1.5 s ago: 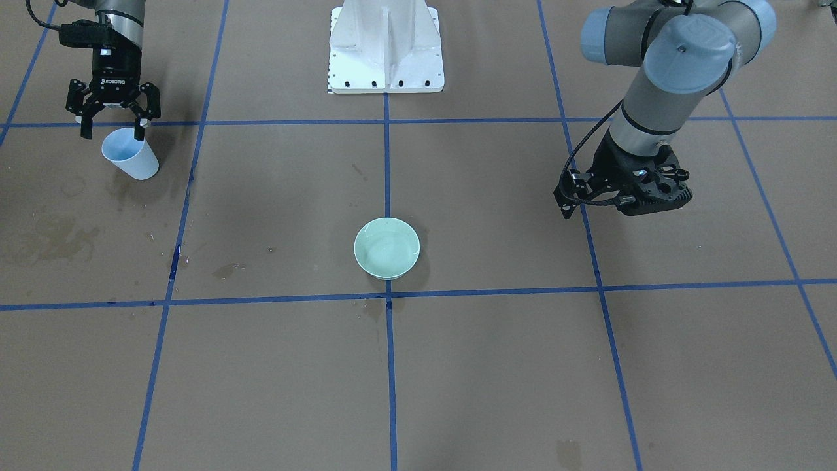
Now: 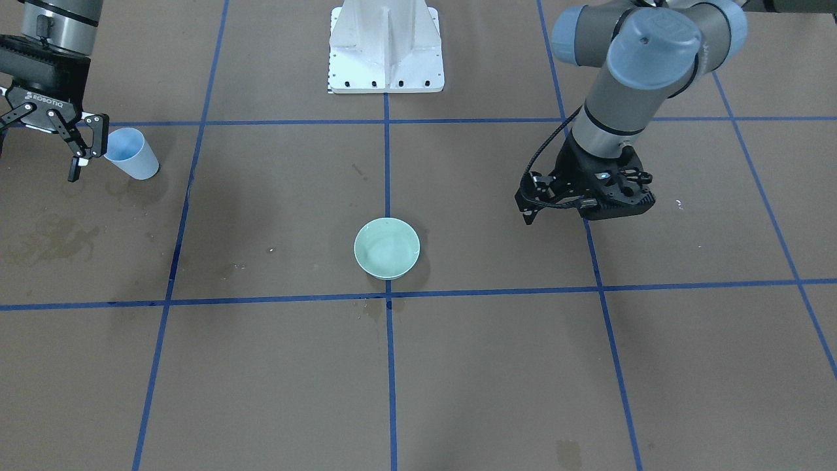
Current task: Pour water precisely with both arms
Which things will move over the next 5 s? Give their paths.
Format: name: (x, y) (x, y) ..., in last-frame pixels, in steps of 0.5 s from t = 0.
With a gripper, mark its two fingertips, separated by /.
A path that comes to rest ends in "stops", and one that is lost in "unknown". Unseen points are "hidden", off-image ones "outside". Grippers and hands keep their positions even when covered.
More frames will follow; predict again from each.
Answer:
mint green bowl: (387, 249) (387, 249) (387, 249) (387, 249) (387, 249) (404, 253) (422, 258) (453, 258) (558, 233) (644, 212) (663, 207)
robot's left gripper: (581, 213)/(531, 219) (487, 217)/(438, 223) (449, 228)/(403, 233) (440, 230)/(396, 236) (434, 237)/(393, 243) (420, 243)/(407, 245) (417, 247)/(416, 247) (487, 256)/(486, 256) (614, 237)/(613, 237) (671, 210)/(671, 210) (702, 199)/(701, 199)
robot's right gripper: (71, 181)/outside (22, 206)/outside outside outside outside outside outside outside outside stops

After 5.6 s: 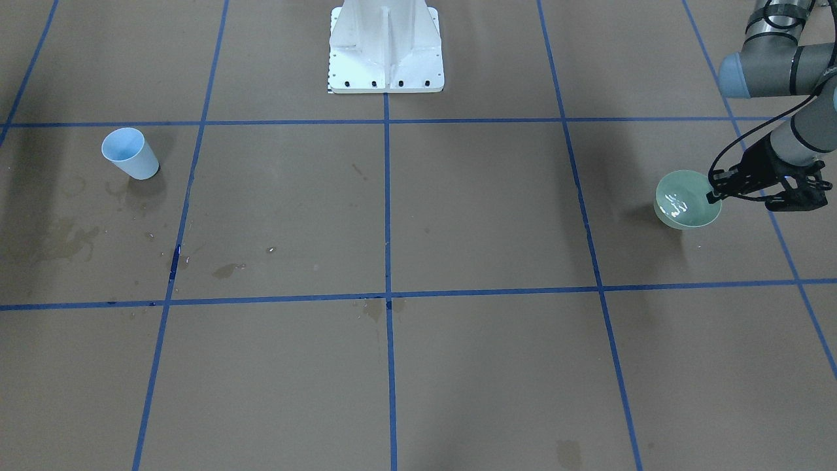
mint green bowl: (687, 200) (691, 190) (695, 180) stops
robot's left gripper: (711, 201)/(710, 201) (714, 190)/(713, 190) (721, 175)/(720, 175) (722, 178)/(719, 178) (731, 176)/(717, 176) (751, 189)/(711, 187) (822, 215)/(772, 212) outside outside outside outside

